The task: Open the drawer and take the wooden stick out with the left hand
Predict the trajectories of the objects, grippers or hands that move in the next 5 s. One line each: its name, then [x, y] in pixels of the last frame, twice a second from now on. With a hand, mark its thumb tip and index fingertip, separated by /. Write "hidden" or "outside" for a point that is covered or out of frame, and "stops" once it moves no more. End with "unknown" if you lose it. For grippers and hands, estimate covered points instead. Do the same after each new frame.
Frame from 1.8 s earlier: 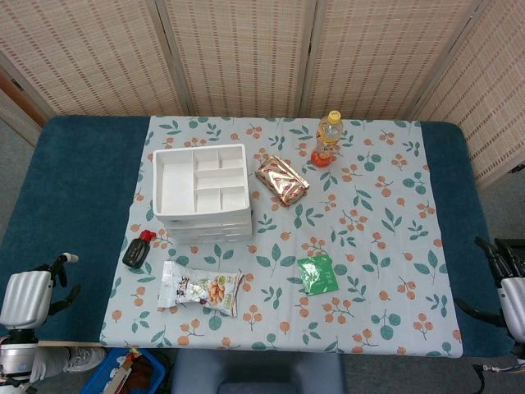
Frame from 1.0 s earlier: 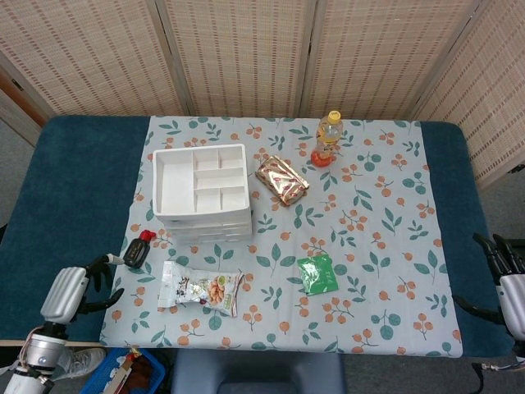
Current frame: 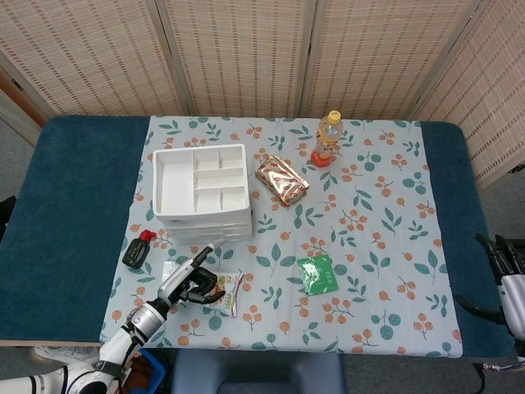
clear plastic drawer: [203, 195] [203, 195] [203, 195] [203, 195] [203, 194] [203, 194] [204, 198] [204, 203] [204, 210] [203, 219] [203, 225]
wooden stick: hidden hidden hidden hidden hidden hidden hidden hidden [213, 221] [212, 228] [210, 234]
blue block: hidden hidden hidden hidden hidden hidden hidden hidden [192, 224] [190, 231] [188, 235]
small black lump: hidden hidden hidden hidden hidden hidden hidden hidden [175, 230] [173, 237] [171, 242]
left robot hand: [225, 292]/[215, 245] [226, 274]/[211, 235] [225, 266]/[210, 230] [222, 257]/[208, 224] [220, 251]/[208, 221] [220, 250]/[208, 221] [219, 256]/[208, 227] [218, 263]/[207, 234] [216, 269]/[205, 241] [212, 279]/[203, 249] [207, 289]/[197, 256]

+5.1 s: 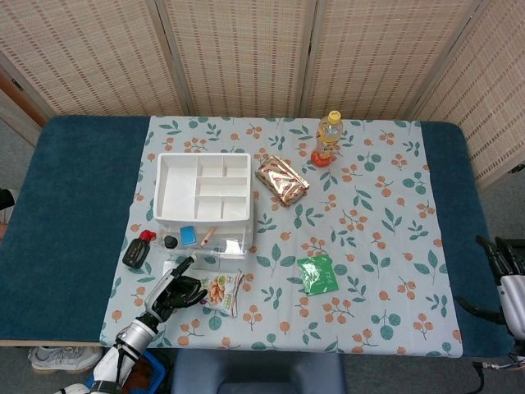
clear plastic drawer: [203, 225] [203, 225] [203, 225] [203, 225] [203, 225] [203, 228] [202, 243] [202, 246] stops
wooden stick: [210, 234] [210, 234] [210, 234] [210, 234] [210, 234] [211, 236] [213, 250] [217, 255] stops
blue block: [188, 236] [188, 236] [188, 236] [188, 236] [188, 236] [189, 239] [186, 254] [186, 260] stops
small black lump: [171, 242] [171, 242] [171, 242] [171, 242] [171, 242] [171, 246] [169, 261] [169, 265] stops
left robot hand: [206, 291]/[195, 257] [185, 300]/[175, 263] [153, 300]/[153, 268] [148, 288]/[153, 244] [160, 283]/[163, 239] [172, 289]/[180, 251] [166, 302]/[177, 266] [164, 307]/[176, 269] [160, 302]/[171, 264] [158, 276]/[170, 247] [170, 254]/[189, 238]
right robot hand: [455, 298]/[476, 237] [456, 298]/[477, 237] [459, 291]/[480, 231] [463, 288]/[487, 227] [463, 291]/[486, 230] [464, 291]/[488, 231] [464, 291]/[488, 231] [465, 292]/[490, 231] [469, 291]/[494, 229] [472, 287]/[498, 225] [470, 287]/[496, 224]

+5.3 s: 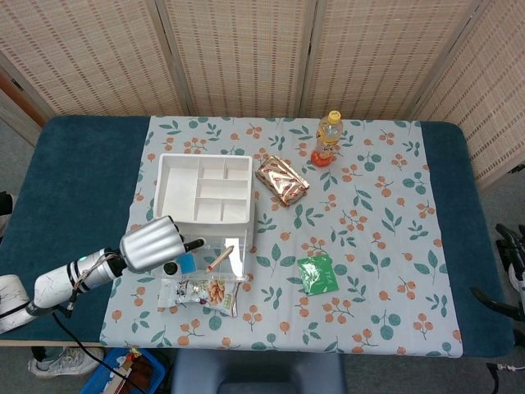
wooden stick: [220, 259] [220, 259] [220, 259] [220, 259] [221, 259] [220, 259] [218, 259] [212, 259] [208, 259] hidden hidden
left robot hand: [180, 254]/[205, 243] [199, 263]/[222, 255] [208, 267]/[230, 262] [212, 267]/[237, 264] [213, 266]/[240, 263] [213, 266]/[238, 263] [211, 264]/[232, 262] [209, 262]/[226, 260] stops

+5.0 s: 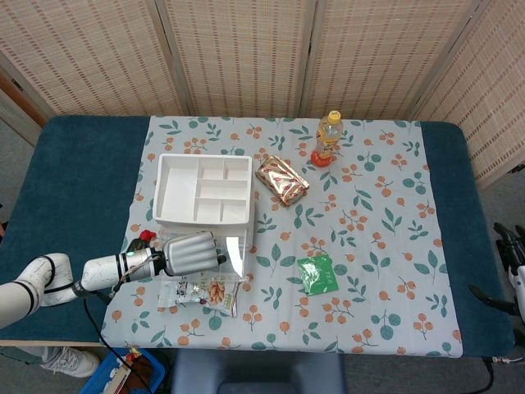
wooden stick: hidden hidden hidden [199, 254] [184, 255] [154, 259] [137, 273] [135, 286] [142, 288] [149, 288] [149, 288]
left robot hand: [208, 260]/[223, 259] [208, 260]/[222, 257] [207, 258]/[222, 255] [201, 257]/[215, 251] [182, 257]/[197, 248] [153, 261]/[167, 252] [136, 275]/[150, 267] [133, 289]/[149, 280] [131, 296]/[149, 281] [113, 295]/[126, 271] [70, 292]/[69, 259]
right robot hand: [468, 286]/[494, 224] [469, 286]/[494, 224] [469, 286]/[495, 224] [469, 285]/[495, 224] [467, 284]/[493, 223] [465, 284]/[490, 221] [465, 284]/[489, 221] [467, 284]/[491, 222] [467, 285]/[492, 222] [465, 285]/[489, 224] [449, 294]/[467, 233]

